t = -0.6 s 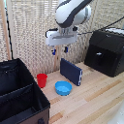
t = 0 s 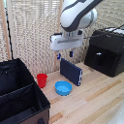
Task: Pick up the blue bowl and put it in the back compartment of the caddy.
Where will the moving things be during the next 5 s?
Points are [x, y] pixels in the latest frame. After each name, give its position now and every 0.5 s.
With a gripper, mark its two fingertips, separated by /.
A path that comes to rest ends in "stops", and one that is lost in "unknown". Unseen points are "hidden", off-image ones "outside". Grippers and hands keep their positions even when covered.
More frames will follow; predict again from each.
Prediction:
blue bowl: [63, 88] [63, 88] [63, 88] [63, 88] [64, 89] [65, 89] [64, 87] [64, 84] [62, 78] [56, 62] [49, 45]
gripper: [71, 56]/[60, 58] [75, 64]/[64, 65] [77, 72]/[66, 74] [79, 81]/[68, 83] [82, 90]/[70, 91] [82, 92]/[71, 93] [77, 92]/[73, 92] [75, 86]/[75, 86] [73, 77]/[72, 77] [65, 61]/[65, 61] [58, 44]/[58, 44]

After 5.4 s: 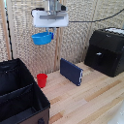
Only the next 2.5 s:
blue bowl: [42, 38] [29, 34] [14, 38] [3, 56] [3, 68] [9, 91]
gripper: [50, 39]/[50, 39] [37, 34]/[37, 34] [23, 38]/[22, 38] [12, 56]/[12, 56] [13, 69]/[13, 69] [17, 58]/[13, 59]

